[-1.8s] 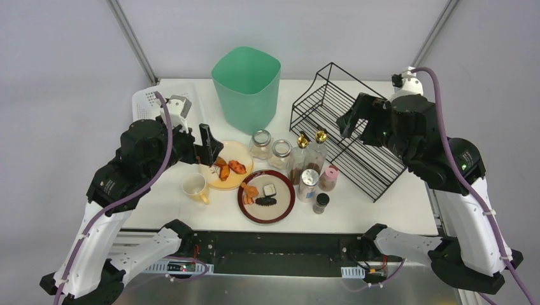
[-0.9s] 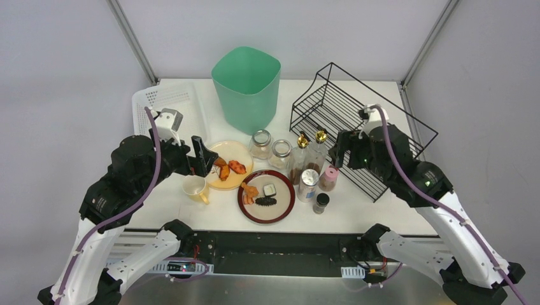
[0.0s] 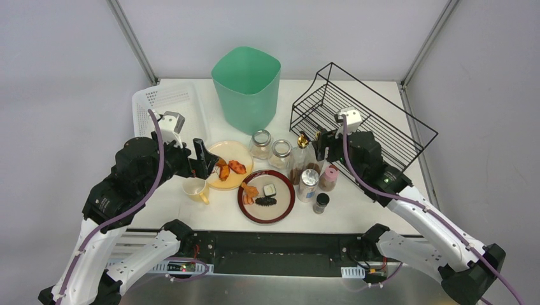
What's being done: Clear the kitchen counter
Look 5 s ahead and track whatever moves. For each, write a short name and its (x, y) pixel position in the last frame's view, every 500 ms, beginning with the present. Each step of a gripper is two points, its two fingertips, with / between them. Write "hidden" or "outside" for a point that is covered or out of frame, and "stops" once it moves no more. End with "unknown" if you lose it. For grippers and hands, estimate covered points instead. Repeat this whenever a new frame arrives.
gold-spout bottle with dark sauce: (316, 155) (316, 155) (316, 154) (316, 151) (322, 139) (345, 117) (378, 88) (408, 94) (416, 90) stops
robot's left gripper: (192, 150)/(218, 156) (192, 151)/(218, 157) (192, 151)/(218, 157) (189, 151)/(216, 157) (190, 152)/(217, 159) (192, 154)/(218, 161) (197, 155)/(222, 163) (202, 155)/(227, 163) stops
robot's right gripper: (314, 141)/(331, 135) (314, 139)/(326, 136) (316, 140)/(324, 137) (315, 137)/(323, 134) (324, 120)/(332, 117) (354, 93)/(364, 90) (389, 58)/(402, 59) (436, 52)/(447, 57) (444, 61)/(454, 67) (438, 63)/(447, 69) (440, 59)/(448, 65)

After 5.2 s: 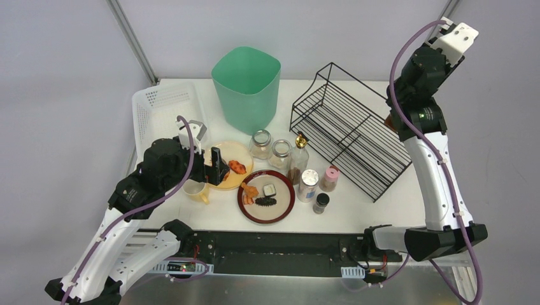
gold-spout bottle with dark sauce: (413, 89) (411, 87) (413, 85) (414, 84) (413, 84) (395, 92) (377, 86) (369, 83) (366, 84) stops
robot's right gripper: (441, 58)/(449, 64) (438, 54)/(446, 59) (441, 54)/(450, 59) (442, 52)/(450, 57) (435, 58)/(443, 63) (407, 68)/(415, 72) (387, 62)/(394, 66) (384, 58)/(391, 62) (374, 59)/(387, 66) (363, 61)/(386, 72) (352, 95)/(378, 98)

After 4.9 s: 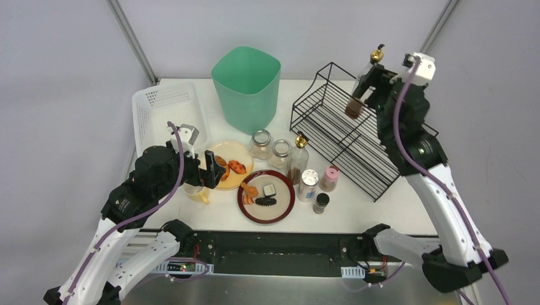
gold-spout bottle with brown sauce: (297, 162) (297, 162) (297, 162) (297, 162) (297, 162) (305, 155) (331, 130) (357, 105) (395, 81) (414, 71) (407, 78)
robot's left gripper: (201, 160)/(225, 168) (194, 162)/(220, 167) (193, 171)/(218, 175) (192, 171)/(217, 175) (193, 171)/(218, 175) (194, 171)/(219, 175) stops
robot's right gripper: (364, 76)/(390, 85) (322, 137)/(342, 131) (295, 160)/(312, 148) (290, 143)/(307, 134) (293, 143)/(304, 138) (294, 143)/(302, 139) (302, 114)/(312, 109) (349, 72)/(363, 70) (403, 41)/(418, 42) (433, 39)/(446, 43) (424, 49)/(435, 53)

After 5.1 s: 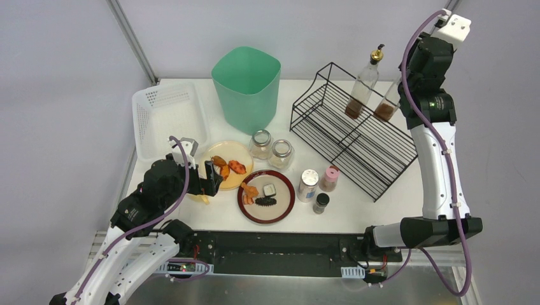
gold-spout bottle with brown sauce: (403, 81) (395, 93) (388, 98) stops
blue-label shaker with silver lid: (308, 185) (308, 185) (308, 185) (308, 185) (308, 185) (308, 185) (308, 185) (308, 185) (307, 183) (308, 162) (331, 136)
robot's right gripper: (419, 53)/(430, 58) (408, 68)/(418, 72) (398, 72)/(408, 76) (392, 67)/(416, 78) (386, 82)/(414, 91) (330, 139)/(355, 138) (305, 167)/(330, 161) (297, 176)/(322, 169) (299, 181)/(315, 177) (299, 170)/(314, 165) (339, 131)/(358, 128)

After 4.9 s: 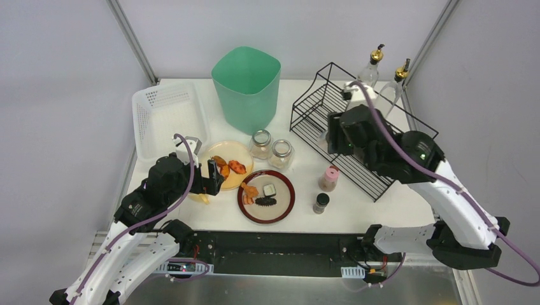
blue-label shaker with silver lid: (331, 136) hidden hidden (412, 114) (408, 118) (405, 127) stops
robot's right gripper: (331, 135)/(350, 131) (396, 112)/(419, 116) (417, 104)/(436, 113) (415, 103)/(431, 114) (412, 103)/(427, 114) (410, 113)/(425, 123) (407, 114)/(422, 124) (409, 108)/(429, 122) (396, 113)/(419, 129) (348, 159)/(370, 166) (302, 158)/(326, 158)

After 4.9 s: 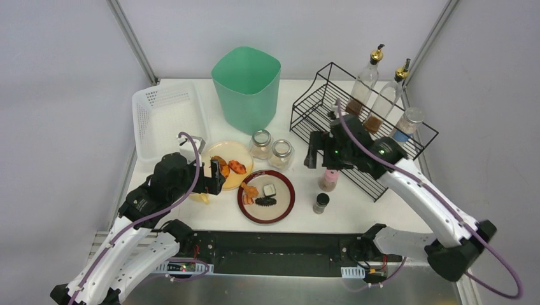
round glass jar: (281, 154) (281, 154) (281, 154) (281, 154) (280, 155) (279, 157) (286, 141) (314, 110) (315, 100) stops
robot's right gripper: (307, 162)/(331, 162) (277, 142)/(302, 141) (266, 145)/(290, 142) (271, 147)/(295, 144) (273, 150)/(295, 147) (274, 150)/(291, 148) (279, 138)/(298, 135) (310, 99)/(330, 102) (313, 89)/(332, 93) (313, 88)/(331, 93) (309, 87)/(332, 92)

